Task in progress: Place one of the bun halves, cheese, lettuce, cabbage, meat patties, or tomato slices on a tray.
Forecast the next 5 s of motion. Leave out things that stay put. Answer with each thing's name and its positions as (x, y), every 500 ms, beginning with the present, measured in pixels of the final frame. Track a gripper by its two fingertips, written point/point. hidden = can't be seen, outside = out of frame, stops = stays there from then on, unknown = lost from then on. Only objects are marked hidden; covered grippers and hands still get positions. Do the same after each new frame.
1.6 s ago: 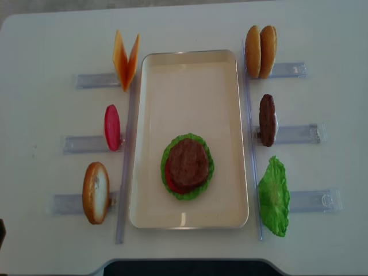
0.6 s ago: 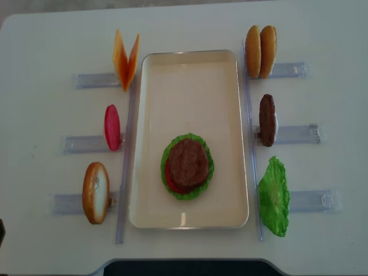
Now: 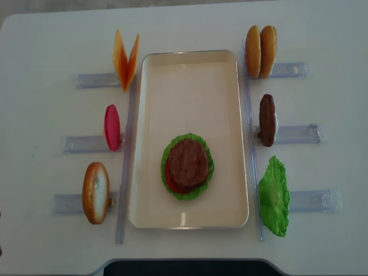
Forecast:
robot's left gripper: outside outside/(12, 159) (2, 79)/(20, 75) (16, 37)/(32, 33) (26, 34)/(44, 29) (90, 41)/(113, 38) (111, 46)/(134, 44) (117, 51)/(139, 49) (117, 62)/(139, 62) (117, 68)/(138, 68) (116, 68)/(137, 68)

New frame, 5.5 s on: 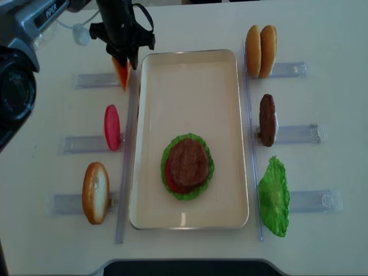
orange cheese slice: (128, 62) (129, 43) (128, 23) (122, 4) (116, 7) (96, 52) (77, 98) (70, 138) (94, 128) (151, 101) (185, 97)
robot's left gripper: (118, 71)/(129, 71) (118, 72)/(120, 72) (119, 24)/(120, 24) (113, 3)/(115, 3) outside (90, 33)/(92, 33) (69, 111)/(71, 111) (60, 154)/(62, 153) (93, 138)/(95, 138) (178, 95)/(179, 94) (198, 98)/(199, 97)

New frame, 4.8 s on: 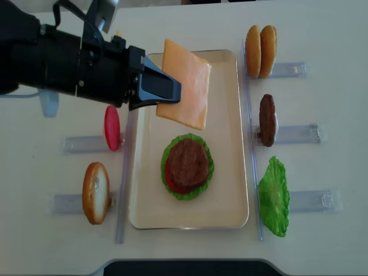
orange cheese slice: (185, 85) (187, 115) (186, 138) (183, 145) (181, 151) (186, 154) (185, 156) (183, 162) (181, 163) (180, 163) (178, 162)
robot's left gripper: (196, 87)/(197, 86) (199, 114)/(200, 113) (196, 138)/(197, 138) (195, 151)/(196, 150) (189, 153)/(190, 153) (193, 156)/(194, 156) (194, 158)/(195, 157) (188, 166)/(198, 160) (184, 168)/(201, 157) (172, 162)/(192, 151) (169, 154)/(190, 143)

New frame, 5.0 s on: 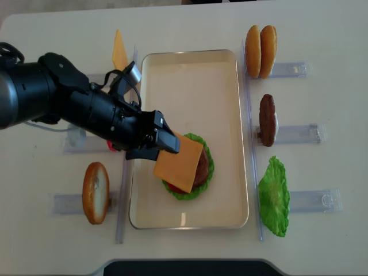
robot's left gripper: (169, 154)/(190, 143) (166, 154)/(187, 143) (162, 150)/(184, 140) (152, 141)/(176, 134) (109, 118)/(134, 117) (65, 111)/(90, 106) (5, 108)/(31, 101) outside/(24, 117) outside/(17, 151) outside/(23, 191) outside/(22, 207)

